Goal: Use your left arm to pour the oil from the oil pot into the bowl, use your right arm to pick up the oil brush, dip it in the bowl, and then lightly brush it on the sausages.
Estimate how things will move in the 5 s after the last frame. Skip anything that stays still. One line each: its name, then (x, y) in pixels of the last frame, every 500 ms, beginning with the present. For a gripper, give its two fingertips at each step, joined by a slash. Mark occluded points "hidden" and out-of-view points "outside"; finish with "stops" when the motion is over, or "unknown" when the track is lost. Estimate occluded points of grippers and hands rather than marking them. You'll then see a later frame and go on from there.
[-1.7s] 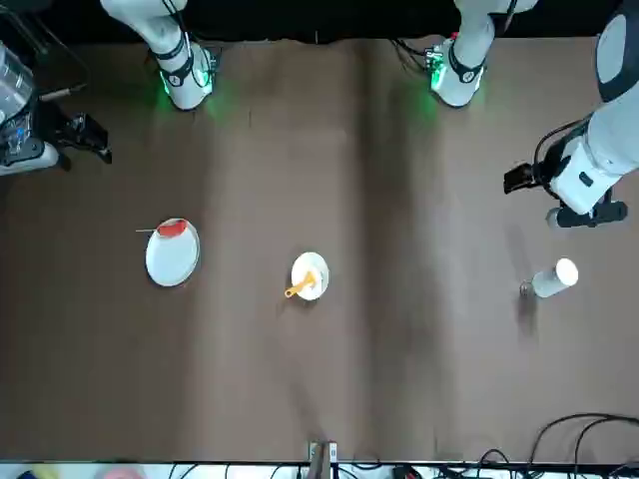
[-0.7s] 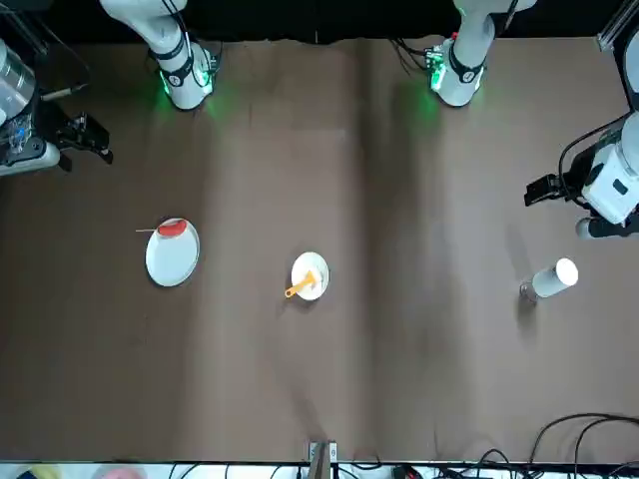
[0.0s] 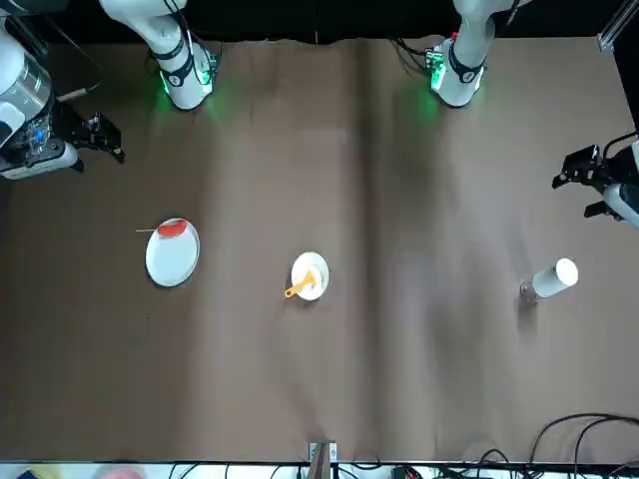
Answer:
white oil pot: (550, 280) (550, 280) (550, 280) (550, 280) (550, 280) (550, 280) (547, 282) (546, 286) (548, 292) (546, 296) (528, 299)
right gripper: (553, 187)/(585, 215) (576, 202)/(598, 244) (590, 220)/(606, 266) (578, 238)/(596, 281) (565, 248)/(583, 289) (552, 256)/(570, 295) (535, 266)/(553, 304) (526, 275)/(542, 310) (529, 278)/(543, 309) (526, 281)/(540, 310) (510, 284)/(520, 313)

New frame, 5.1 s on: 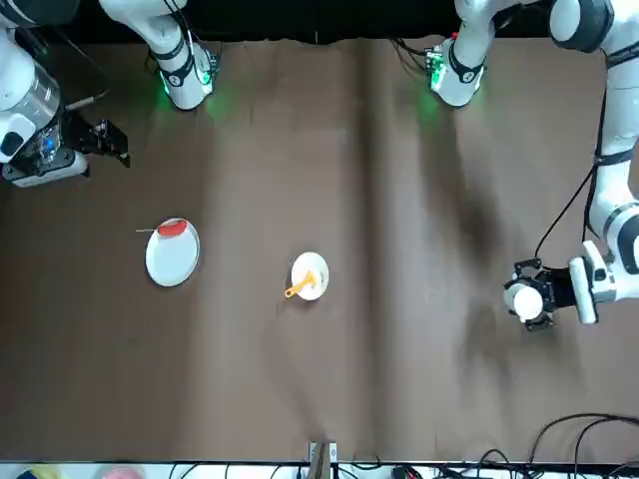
white oil pot: (522, 300) (481, 311) (407, 309) (366, 295) (346, 286) (337, 285) (334, 286) (364, 300) (403, 303) (452, 302) (474, 293)
left gripper: (127, 166)/(129, 160) (130, 165)/(132, 159) (130, 165)/(132, 159) (130, 165)/(132, 159) (129, 165)/(131, 159) (129, 165)/(131, 159) (129, 165)/(131, 159) (130, 165)/(132, 159) (141, 168)/(143, 161) (141, 171)/(143, 164) (145, 171)/(148, 164)
right gripper: (505, 285)/(513, 314) (467, 295)/(476, 327) (397, 292)/(408, 323) (359, 279)/(373, 309) (340, 270)/(354, 299) (331, 270)/(344, 299) (329, 271)/(341, 300) (358, 284)/(372, 314) (396, 286)/(406, 318) (442, 286)/(448, 318) (461, 279)/(466, 309)

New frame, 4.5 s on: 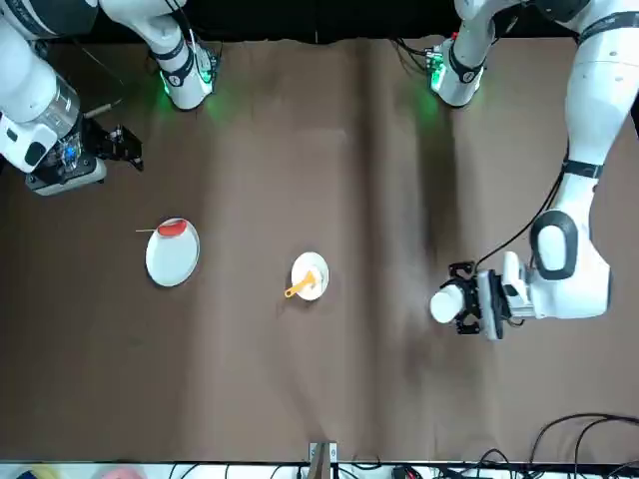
white oil pot: (450, 302) (472, 294) (494, 285) (515, 276) (524, 273) (540, 271) (549, 274) (547, 274) (542, 282) (541, 287) (541, 289)
left gripper: (141, 171)/(143, 164) (145, 171)/(148, 164) (150, 172)/(152, 164) (158, 175)/(161, 167) (221, 212)/(223, 202) (265, 254)/(266, 244) (286, 283)/(286, 273) (295, 289)/(293, 282) (297, 289)/(294, 285) stops
right gripper: (440, 286)/(446, 318) (460, 280)/(465, 309) (480, 273)/(484, 300) (499, 266)/(502, 291) (506, 265)/(511, 291) (520, 266)/(529, 292) (529, 270)/(539, 294) (528, 271)/(538, 294) (525, 269)/(541, 301) (525, 267)/(545, 305) (540, 261)/(560, 299)

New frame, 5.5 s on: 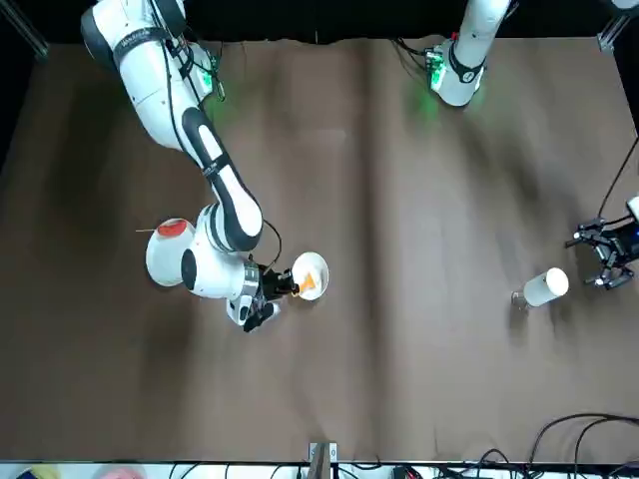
orange oil brush: (306, 284) (300, 266) (234, 246) (188, 235) (170, 237) (163, 241) (149, 250) (149, 251) hidden hidden hidden
left gripper: (299, 289)/(297, 289) (294, 272)/(292, 272) (225, 255)/(223, 256) (179, 246)/(177, 247) (161, 247)/(159, 248) (155, 250)/(153, 251) (141, 258)/(139, 259) (143, 260)/(141, 261) (158, 258)/(156, 259) (175, 253)/(173, 254) (192, 248)/(190, 249)
right gripper: (565, 244)/(585, 282) (546, 248)/(558, 295) (492, 263)/(500, 311) (483, 238)/(504, 278) (470, 226)/(488, 250) (464, 206)/(474, 218) (472, 186)/(474, 193) (480, 186)/(480, 195) (498, 200)/(499, 210) (509, 203)/(511, 213) (512, 196)/(515, 206)

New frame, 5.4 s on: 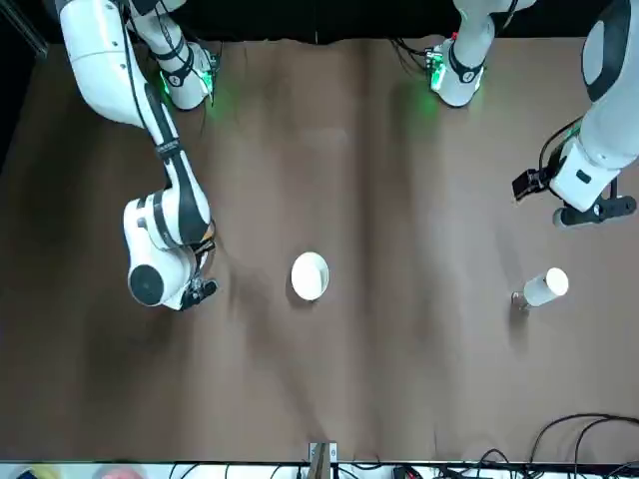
orange oil brush: (207, 237) (230, 235) (265, 244) (289, 261) (297, 272) (299, 274) (301, 276) (300, 277) (300, 280) stops
left gripper: (206, 244)/(204, 245) (226, 244)/(224, 245) (257, 253)/(255, 254) (278, 267)/(276, 268) (285, 275)/(283, 276) (287, 277)/(285, 278) (290, 278)/(288, 279) (290, 280)/(288, 280) (291, 283)/(287, 282) (282, 283)/(278, 281) (234, 261)/(234, 258)
right gripper: (513, 190)/(517, 201) (512, 185)/(515, 196) (517, 185)/(520, 196) (528, 174)/(531, 185) (531, 156)/(534, 167) (526, 147)/(529, 158) (522, 152)/(525, 163) stops

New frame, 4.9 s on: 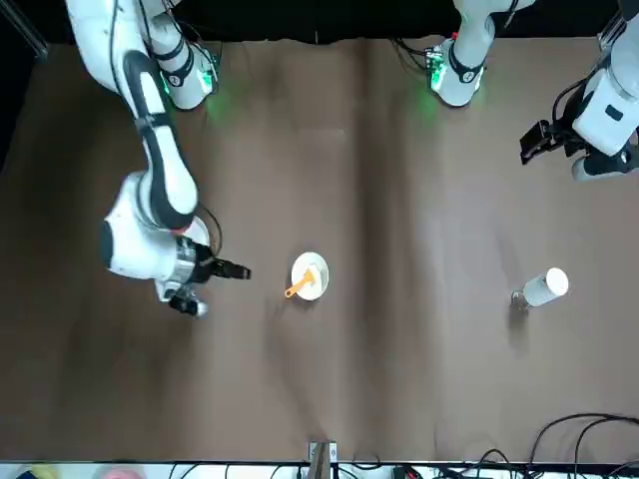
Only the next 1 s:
left gripper: (250, 274)/(249, 270) (191, 227)/(194, 224) (157, 177)/(161, 172)

